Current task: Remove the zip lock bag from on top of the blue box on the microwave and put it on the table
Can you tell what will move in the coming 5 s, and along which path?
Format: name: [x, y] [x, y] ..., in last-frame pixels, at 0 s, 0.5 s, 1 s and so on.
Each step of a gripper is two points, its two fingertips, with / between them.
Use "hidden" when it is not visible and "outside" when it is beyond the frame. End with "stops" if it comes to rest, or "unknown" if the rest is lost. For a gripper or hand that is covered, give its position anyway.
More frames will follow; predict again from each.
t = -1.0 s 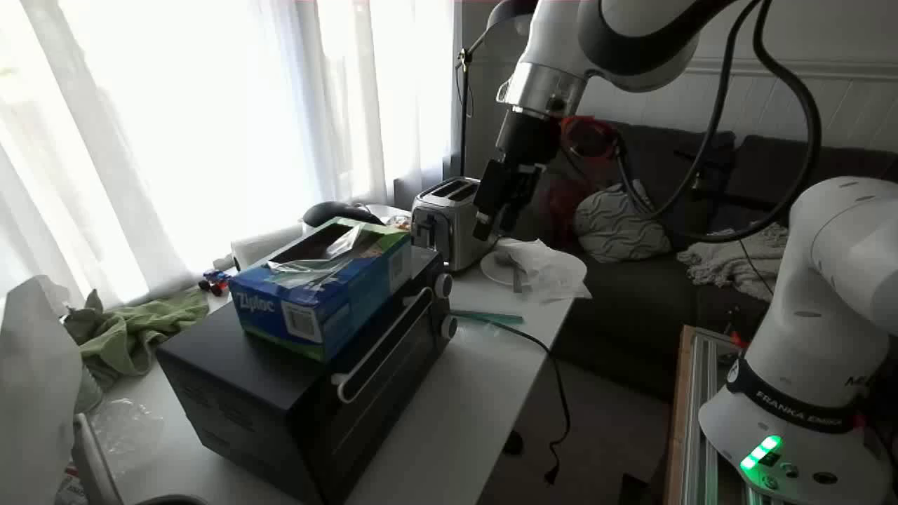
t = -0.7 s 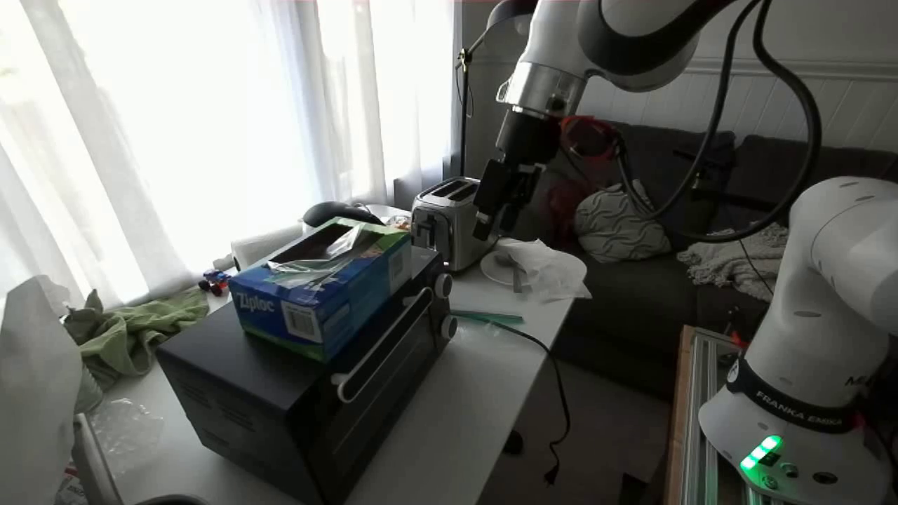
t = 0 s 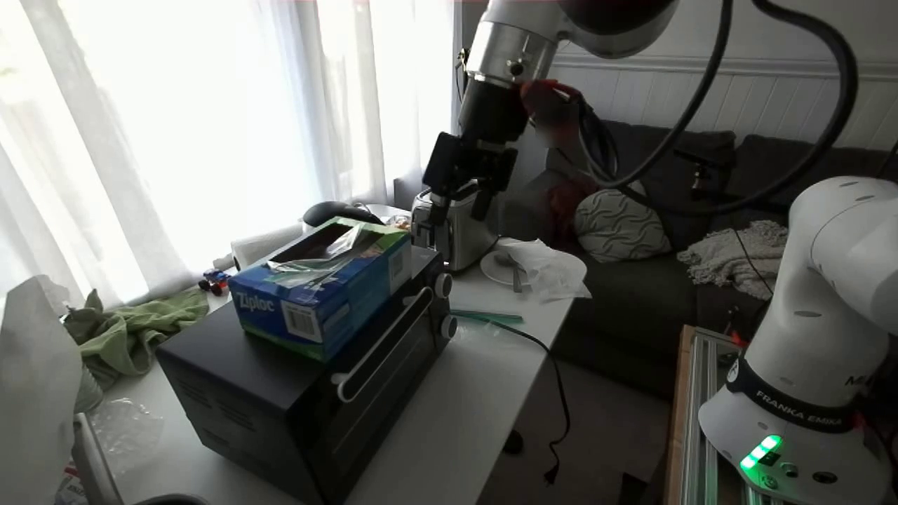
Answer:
clear zip lock bag with green seal: [324, 254] [324, 254] [324, 254] [324, 254] [324, 254] [324, 254] [324, 254] [324, 254] [326, 252] [325, 238] [323, 216]
gripper: [476, 219]/[437, 223] [419, 207]/[357, 203] [398, 202]/[337, 200] [395, 209]/[340, 214] [384, 214]/[337, 222] [377, 218]/[334, 224] [372, 225]/[337, 230] [366, 231]/[353, 234] [361, 234]/[361, 234] [355, 207]/[355, 207] [355, 149]/[355, 149]

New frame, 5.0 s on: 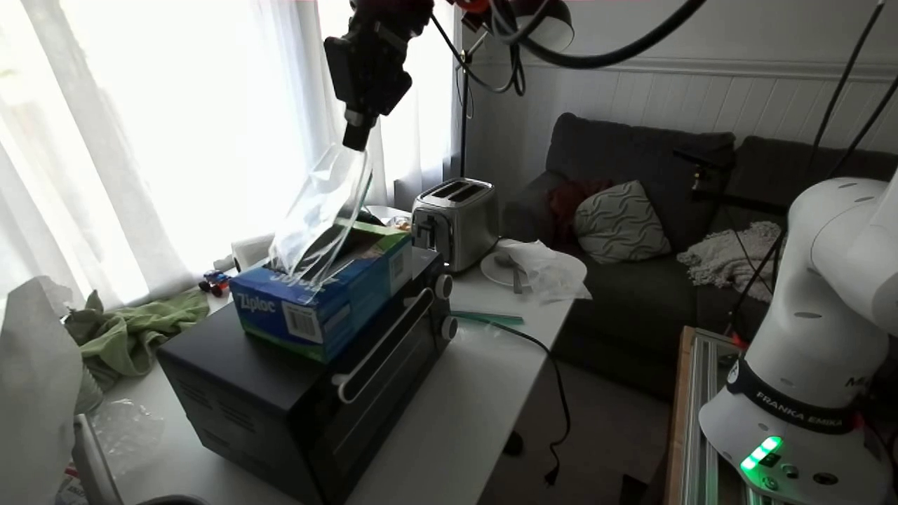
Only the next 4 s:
clear zip lock bag with green seal: [323, 216] [371, 189] [394, 202] [433, 289] [472, 376] [477, 387] stops
gripper: [355, 149]/[355, 149] [392, 121]/[392, 121] [412, 124]/[402, 122] [412, 124]/[402, 122] [416, 127]/[403, 124] [476, 175]/[441, 179] [513, 196]/[475, 210] [523, 188]/[493, 205] [526, 188]/[501, 208]

